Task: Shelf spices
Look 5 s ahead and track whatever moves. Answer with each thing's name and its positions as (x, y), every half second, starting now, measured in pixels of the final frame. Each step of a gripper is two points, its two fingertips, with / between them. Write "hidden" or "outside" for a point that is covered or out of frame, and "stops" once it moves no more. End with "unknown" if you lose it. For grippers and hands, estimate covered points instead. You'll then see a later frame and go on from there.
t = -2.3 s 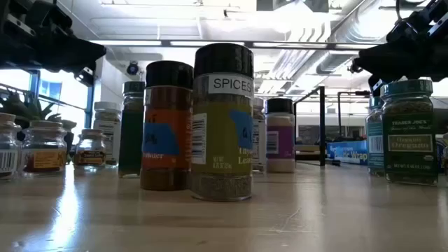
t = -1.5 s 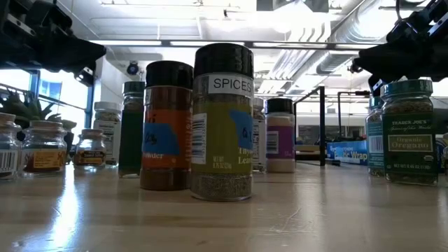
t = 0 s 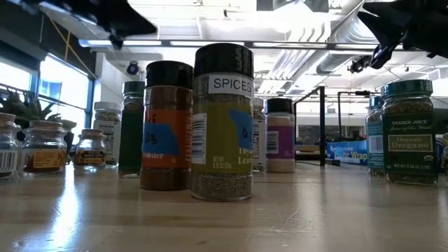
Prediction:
robot's left gripper: (160, 35)/(160, 35) (157, 60)/(155, 58) (166, 85)/(156, 83) (171, 111)/(150, 109) (165, 127)/(146, 126) (167, 117)/(157, 114) (172, 102)/(171, 101) (183, 111)/(185, 111) (179, 117)/(180, 117) (181, 117)/(182, 116) (182, 116)/(184, 115)
robot's right gripper: (362, 6)/(358, 12) (358, 15)/(354, 21) (354, 26)/(350, 32) stops

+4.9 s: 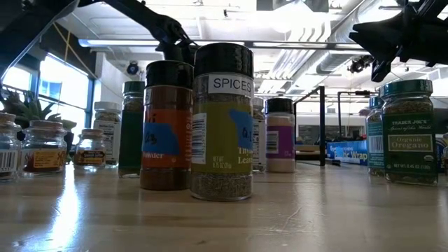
white-capped spice jar with white label: (107, 134) (107, 134) (107, 134) (107, 134) (111, 134) (115, 134) (118, 134) (126, 129) hidden hidden hidden
robot's left gripper: (183, 117)/(185, 116) (174, 84)/(175, 85) (169, 12)/(165, 5) (102, 66)/(83, 62) (102, 106)/(75, 107) (129, 110)/(101, 111) (134, 116)/(107, 117) (136, 117)/(118, 117) (186, 73)/(181, 70) (184, 101)/(182, 99) (183, 105)/(182, 103)

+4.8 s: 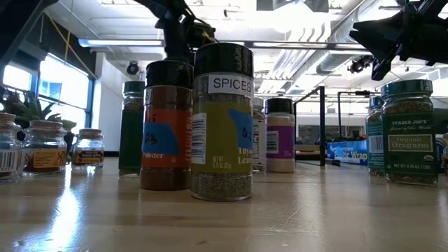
robot's left gripper: (182, 104)/(181, 103) (186, 105)/(185, 103) (184, 105)/(184, 104) (183, 104)/(183, 104) (184, 104)/(184, 104) (184, 104)/(183, 104) (183, 104)/(183, 104) (184, 104)/(184, 104) (182, 103)/(181, 105) (182, 86)/(183, 87) (176, 66)/(178, 60)
robot's right gripper: (352, 26)/(349, 32) (352, 26)/(349, 32) (352, 26)/(349, 32) (352, 26)/(349, 32) (352, 26)/(349, 32) (352, 26)/(349, 32) (352, 26)/(349, 32) (352, 26)/(349, 32) (352, 26)/(349, 32) (352, 26)/(349, 32) (345, 10)/(341, 16)

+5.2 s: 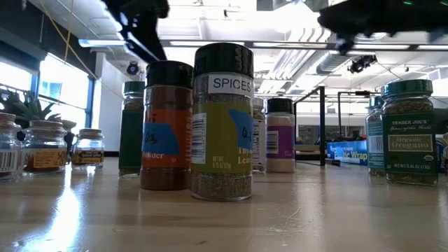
robot's left gripper: (161, 69)/(165, 63) (143, 74)/(146, 72) (132, 78)/(131, 76) (132, 76)/(130, 74) (132, 76)/(131, 73) (129, 74)/(128, 72) stops
robot's right gripper: (313, 14)/(310, 19) (258, 44)/(254, 59) (253, 95)/(246, 104) (253, 101)/(239, 105) (231, 63)/(233, 74) (235, 93)/(244, 103) (223, 99)/(235, 109) (228, 87)/(241, 96) (231, 88)/(246, 100) (246, 100)/(251, 106) (233, 75)/(243, 87)

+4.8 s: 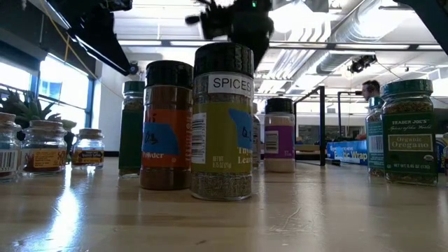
robot's left gripper: (130, 73)/(130, 69) (129, 73)/(128, 70) (128, 72)/(127, 68) (126, 72)/(124, 67) (111, 41)/(108, 27) (112, 37)/(111, 23) stops
robot's right gripper: (240, 87)/(239, 91) (241, 94)/(252, 104) (242, 116)/(254, 121) (241, 91)/(245, 97) (209, 55)/(212, 61) (189, 90)/(190, 93) (185, 101)/(187, 103) (181, 99)/(184, 101) (183, 99)/(185, 101) (182, 96)/(185, 97) (200, 97)/(201, 100)

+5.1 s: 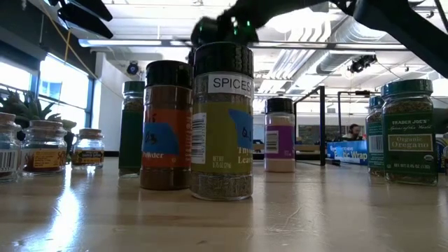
robot's left gripper: (114, 35)/(112, 20) (114, 35)/(112, 20) (114, 35)/(113, 20) (114, 35)/(113, 20) (114, 35)/(113, 20) (114, 35)/(113, 20) (114, 35)/(113, 20) (114, 35)/(113, 20) (114, 35)/(113, 20) (112, 36)/(109, 20) outside
robot's right gripper: (201, 114)/(202, 115) (190, 124)/(191, 124) (190, 121)/(190, 121) (186, 121)/(186, 121) (174, 112)/(174, 112) (174, 110)/(174, 110) (176, 109)/(176, 109) (176, 108)/(176, 108) (173, 76)/(173, 76) outside outside

